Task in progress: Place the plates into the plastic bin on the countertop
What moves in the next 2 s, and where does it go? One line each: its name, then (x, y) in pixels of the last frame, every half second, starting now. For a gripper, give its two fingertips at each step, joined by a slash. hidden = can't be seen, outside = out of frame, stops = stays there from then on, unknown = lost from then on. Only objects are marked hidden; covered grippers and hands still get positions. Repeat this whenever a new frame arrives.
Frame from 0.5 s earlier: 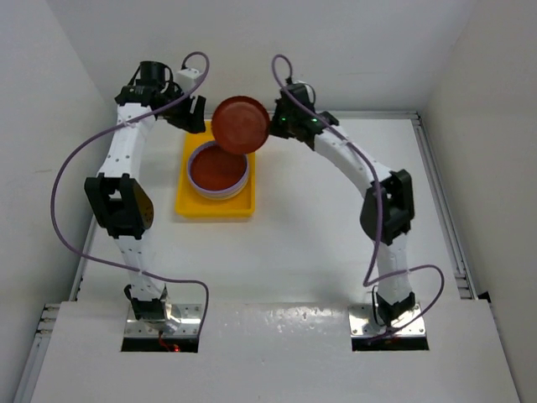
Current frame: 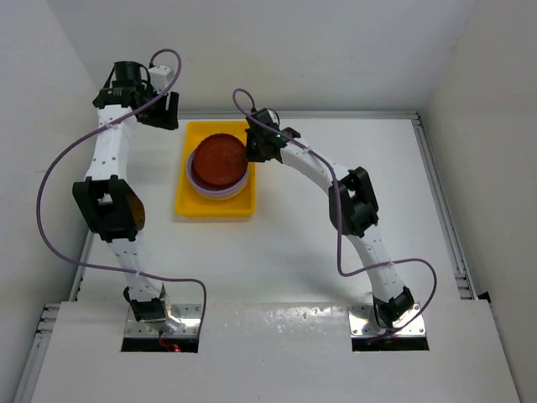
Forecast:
robot's left gripper: (157, 121)/(177, 126) (151, 124)/(171, 128) (143, 128)/(163, 130) (121, 146)/(143, 146) (130, 191)/(151, 190)
robot's right gripper: (249, 158)/(249, 158) (243, 158)/(249, 158) (260, 148)/(287, 143) (378, 213)/(406, 227) (377, 215)/(402, 232)

